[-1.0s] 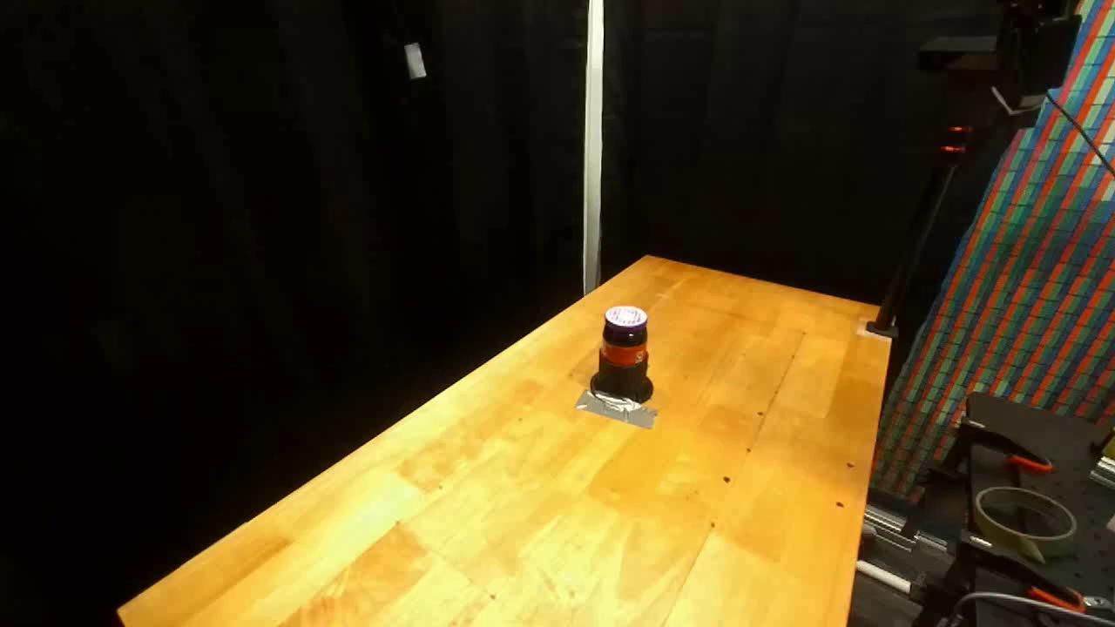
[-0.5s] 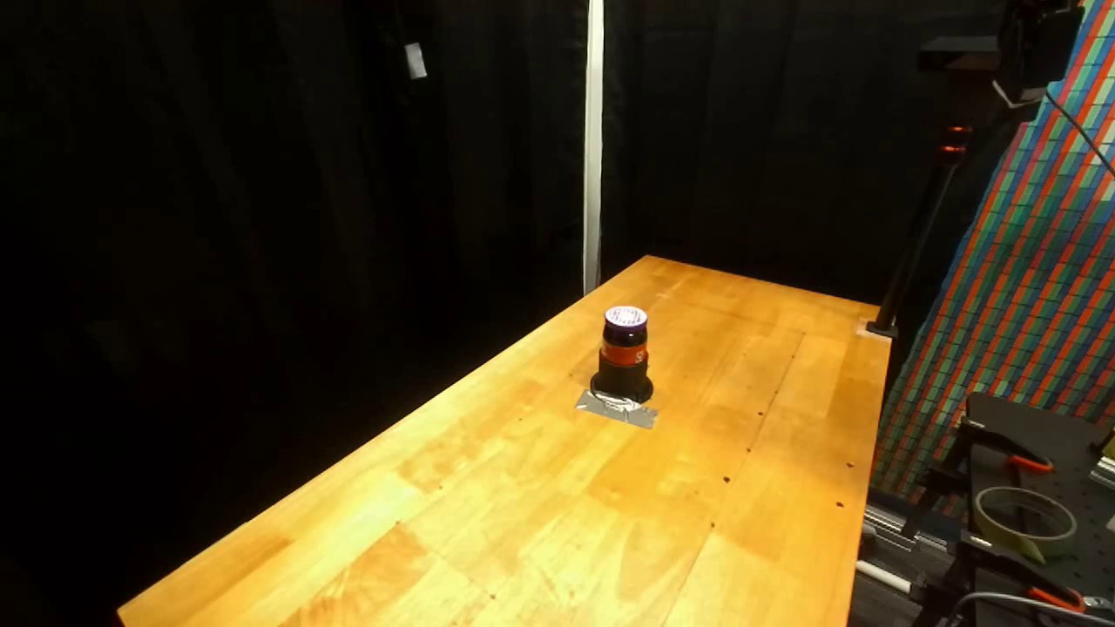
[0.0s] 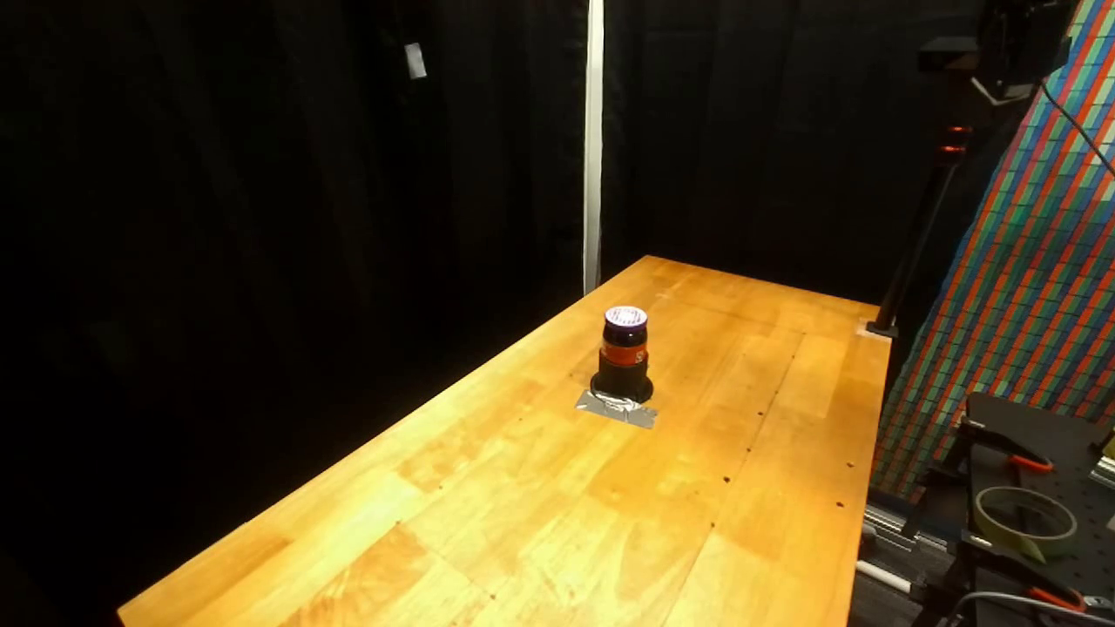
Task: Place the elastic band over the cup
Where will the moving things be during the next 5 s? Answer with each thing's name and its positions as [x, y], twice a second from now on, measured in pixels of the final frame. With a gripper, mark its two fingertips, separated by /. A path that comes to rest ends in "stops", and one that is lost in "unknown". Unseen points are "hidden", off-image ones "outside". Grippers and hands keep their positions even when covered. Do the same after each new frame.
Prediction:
thin elastic band: [998, 96] [831, 141] [709, 198] [652, 258] [628, 291] [624, 304] [624, 310] [631, 309] [644, 320] [648, 340] [647, 340]
gripper: [983, 88]/[1002, 116] [818, 117]/[818, 154] [703, 189]/[684, 224] [662, 247]/[635, 279] [643, 283]/[615, 314] [632, 295]/[601, 323] [631, 309]/[599, 335] [649, 304]/[618, 328] [673, 324]/[644, 348] [683, 338]/[656, 364] [688, 342]/[661, 370]

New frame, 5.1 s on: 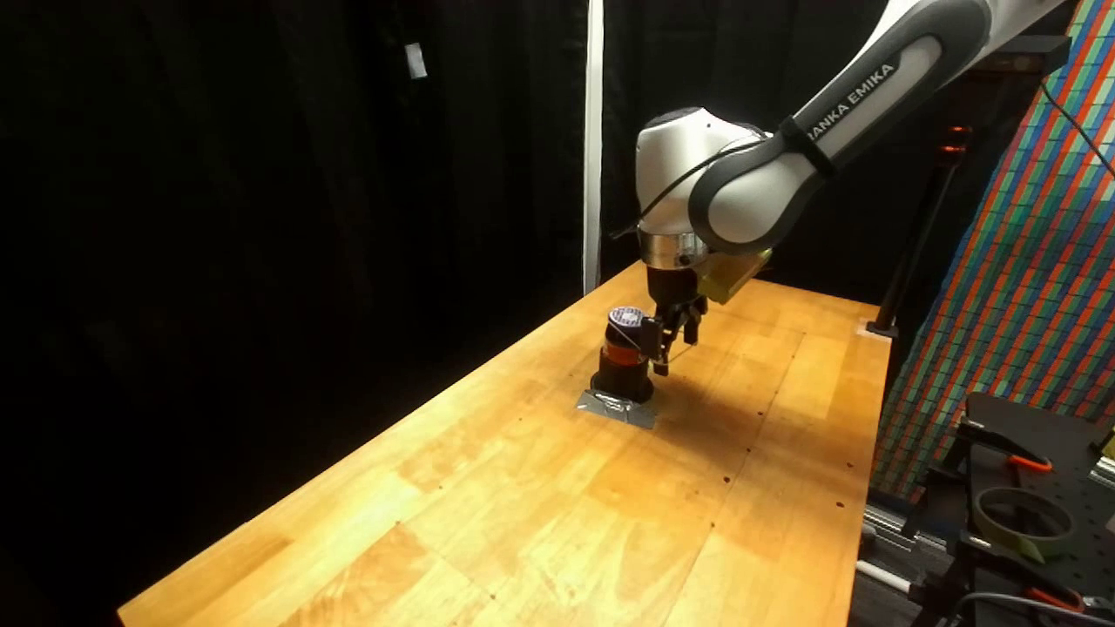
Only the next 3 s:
gripper: [690, 343]/[662, 372] [693, 345]/[667, 374] [684, 334]/[674, 345] [685, 331]/[684, 331] [683, 304]/[683, 304] [684, 303]/[680, 306] [691, 299]/[673, 316]

